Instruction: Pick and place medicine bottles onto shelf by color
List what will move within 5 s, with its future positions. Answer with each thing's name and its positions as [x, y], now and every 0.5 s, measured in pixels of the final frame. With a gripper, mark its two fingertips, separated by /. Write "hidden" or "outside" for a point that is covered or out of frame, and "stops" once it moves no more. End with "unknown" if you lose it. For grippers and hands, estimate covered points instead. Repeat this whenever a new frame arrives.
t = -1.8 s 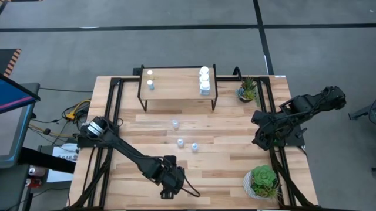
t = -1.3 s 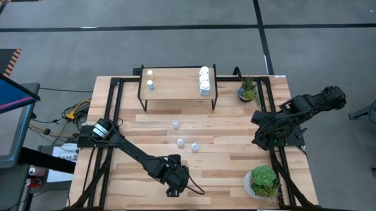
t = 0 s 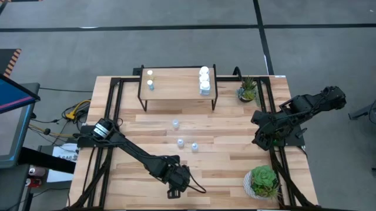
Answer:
robot's left gripper: [181, 176]/[181, 182] [184, 173]/[184, 177] [170, 138]/[170, 141] [156, 99]/[156, 103] [153, 79]/[153, 82] [158, 77]/[158, 81] [155, 78]/[156, 81] [155, 80]/[155, 83] [156, 79]/[156, 82] [156, 78]/[156, 83] [156, 73]/[157, 80]
robot's right gripper: [252, 143]/[256, 134] [252, 143]/[256, 134] [252, 143]/[256, 134] [250, 141]/[255, 134] [247, 137]/[253, 131] stops

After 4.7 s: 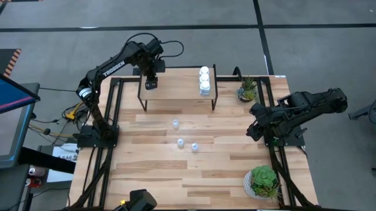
robot's left gripper: [156, 77]/[156, 83] [158, 71]/[158, 78] [159, 79]/[159, 86] [152, 88]/[153, 94] [146, 91]/[149, 97] [148, 91]/[150, 97] [148, 87]/[150, 93] [148, 87]/[151, 93] [149, 98]/[151, 103] [150, 121]/[152, 127] [166, 133]/[166, 144]
robot's right gripper: [246, 135]/[253, 129] [246, 135]/[253, 129] [246, 135]/[253, 129] [246, 135]/[253, 129] [246, 135]/[253, 129] [246, 135]/[253, 129] [246, 135]/[253, 129] [246, 135]/[253, 129] [246, 135]/[253, 129] [223, 140]/[225, 130] [221, 145]/[224, 134]

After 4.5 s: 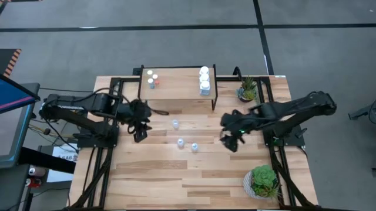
robot's left gripper: [150, 121]/[152, 127] [166, 133]/[166, 144] [192, 139]/[190, 149] [197, 141]/[195, 151] [197, 141]/[195, 150] [197, 142]/[195, 150] [197, 144]/[196, 149] [193, 127]/[192, 131] [183, 89]/[183, 94] [178, 72]/[179, 76] [179, 73]/[180, 77]
robot's right gripper: [223, 140]/[225, 130] [221, 145]/[224, 134] [239, 146]/[243, 136] [244, 145]/[249, 136] stops

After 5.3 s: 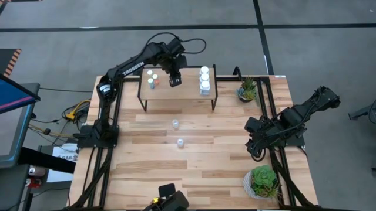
robot's left gripper: [179, 73]/[180, 77] [178, 72]/[180, 78] [182, 66]/[185, 74] [178, 87]/[179, 96] [183, 104]/[183, 113] [170, 116]/[171, 126] [176, 134]/[176, 143] [171, 137]/[171, 146] [178, 139]/[178, 148] [183, 139]/[184, 148] [184, 138]/[185, 147]

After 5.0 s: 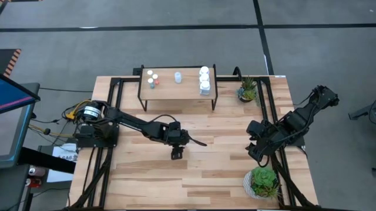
white medicine bottle: hidden hidden hidden [178, 111] [176, 99] [176, 91] [175, 85] [173, 83] stops
robot's left gripper: [184, 138]/[185, 147] [184, 139]/[185, 146] [186, 137]/[186, 141] [184, 117]/[184, 122] [177, 100]/[176, 105] [180, 85]/[180, 89] [177, 84]/[177, 89] [174, 81]/[174, 85] [173, 81]/[173, 85] [172, 77]/[173, 86] [173, 74]/[175, 83]

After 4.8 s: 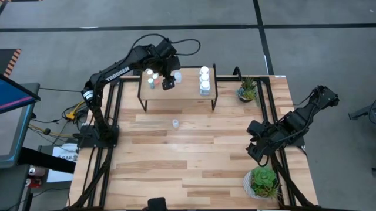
white medicine bottle: [175, 124] [175, 124] [175, 124] [175, 124] [175, 124] [175, 124] [175, 124] [178, 122] [180, 105] [181, 89] [180, 87]
robot's left gripper: [173, 70]/[175, 79] [169, 93]/[169, 101] [163, 111]/[163, 119] [166, 121]/[167, 129] [170, 119]/[171, 129] [176, 118]/[177, 127] [177, 119]/[178, 126] [179, 123]/[180, 126] [184, 97]/[185, 101] [181, 84]/[182, 88] [180, 80]/[182, 84]

